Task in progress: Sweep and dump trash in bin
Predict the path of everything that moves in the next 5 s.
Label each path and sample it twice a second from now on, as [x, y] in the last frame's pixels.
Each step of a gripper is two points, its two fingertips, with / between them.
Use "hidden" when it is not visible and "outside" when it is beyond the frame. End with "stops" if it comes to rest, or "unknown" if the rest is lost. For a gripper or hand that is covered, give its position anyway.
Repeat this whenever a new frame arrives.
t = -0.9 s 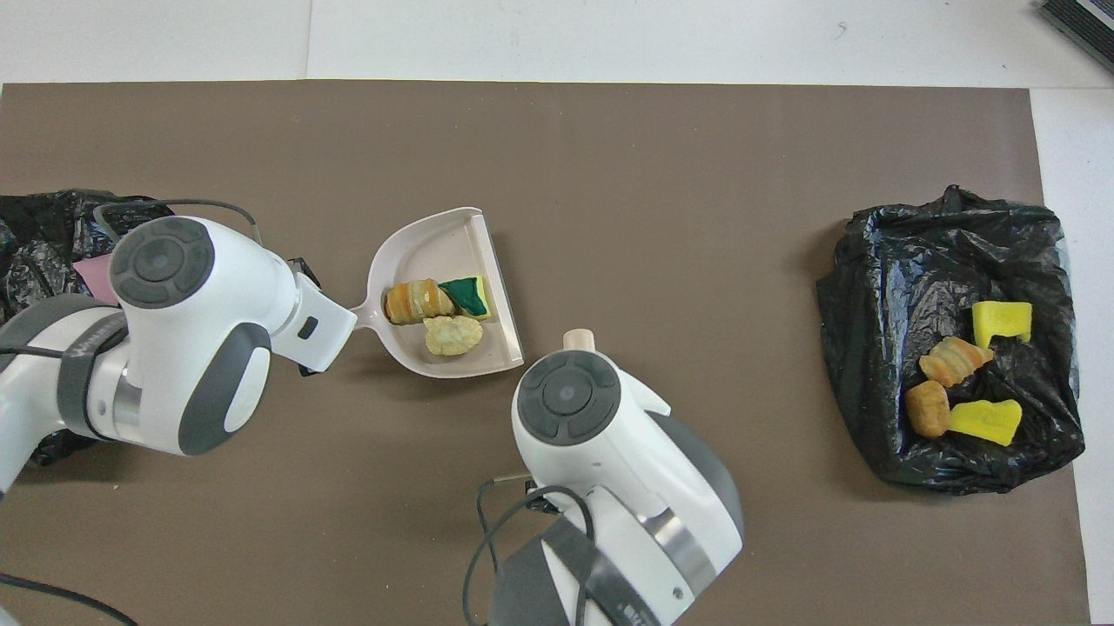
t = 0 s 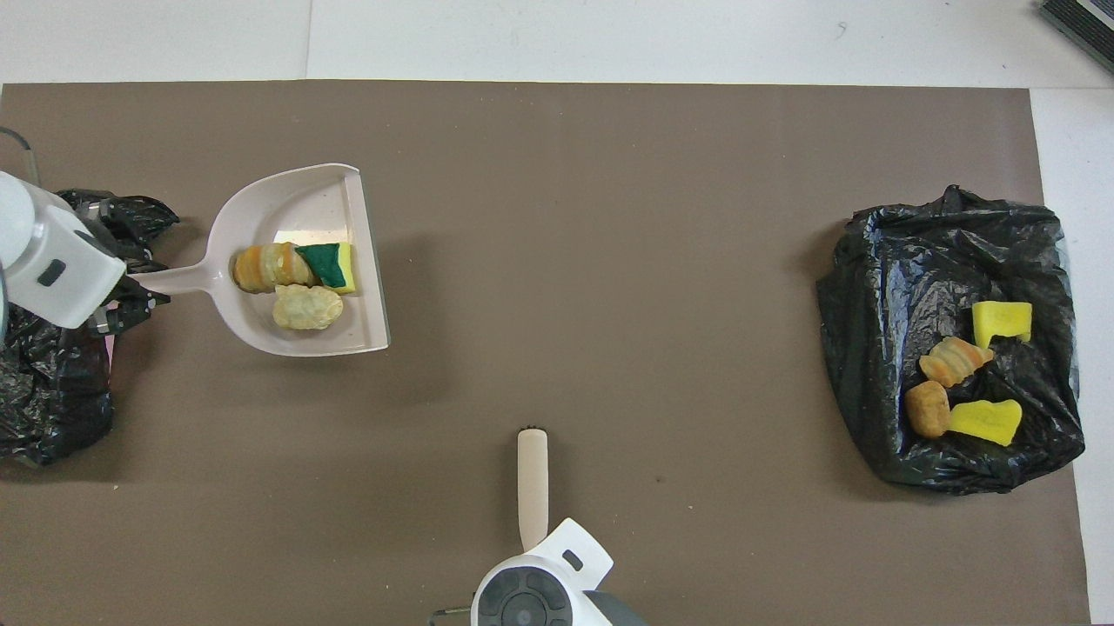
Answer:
beige dustpan: [287, 264] [130, 283] [28, 322] [12, 329] hidden hidden [17, 287] [91, 247] [207, 222] [350, 215] [454, 224]
striped toy croissant: [271, 266] [112, 283] hidden hidden [14, 327] [8, 332] hidden hidden [7, 332] hidden [7, 332]
green and yellow sponge: [327, 266] [171, 288] [32, 327] [17, 328] [44, 317] [39, 315] hidden hidden [38, 315] hidden [38, 315]
pale yellow food piece: [306, 308] [147, 330] [16, 372] [11, 371] [35, 367] [37, 367] [37, 367] [37, 367] [37, 367] hidden [37, 367]
robot's left gripper: [155, 296]/[152, 271] outside outside outside outside outside outside outside [125, 307]/[103, 291] [325, 310]/[299, 304] [460, 312]/[437, 311]
robot's right gripper: [546, 599]/[527, 600] [548, 598]/[530, 599] [551, 596]/[523, 597] [557, 571]/[506, 570] [633, 428]/[561, 417] [763, 299]/[683, 296] [930, 288]/[834, 281] [983, 277]/[880, 268] [976, 294]/[873, 282] stops

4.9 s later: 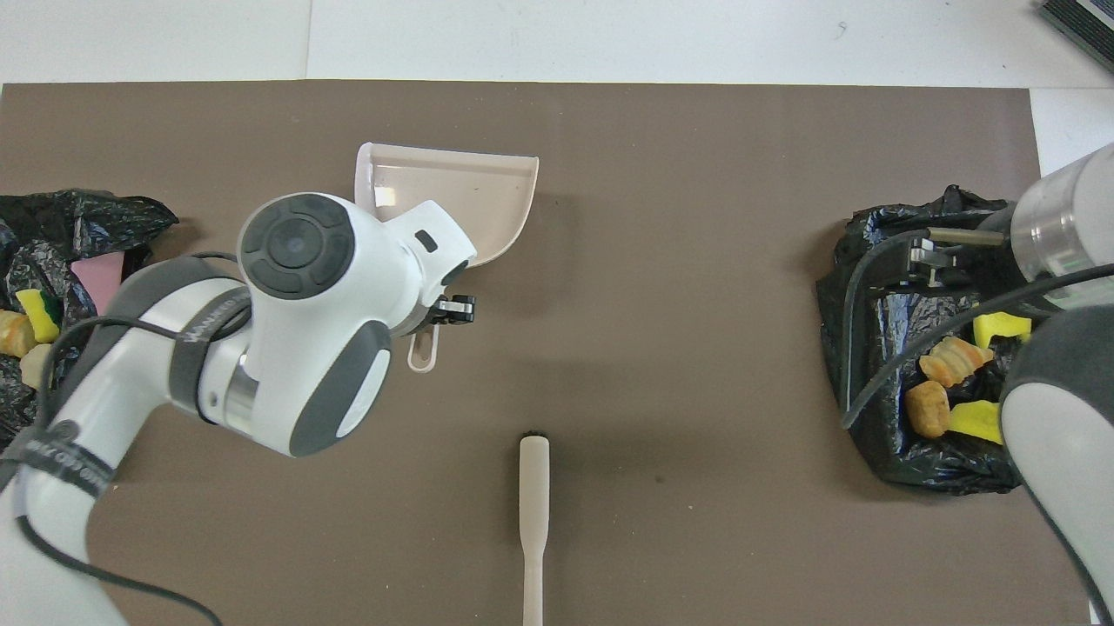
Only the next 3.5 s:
beige dustpan: [444, 223] [521, 233] [527, 245] stops
robot's left gripper: [441, 313]/[417, 311] [529, 319]/[507, 320] [542, 312]/[497, 317] [481, 251]/[414, 266] [355, 230]/[282, 240] [235, 235]/[154, 237] [170, 272]/[77, 266] [147, 295]/[51, 287]
robot's right gripper: [979, 301]/[876, 287] [1013, 310]/[907, 299] [1019, 315]/[917, 301] [1032, 331]/[929, 320] [1035, 332]/[933, 321] [1034, 324]/[932, 313] [1031, 308]/[929, 297] [1033, 308]/[931, 296]

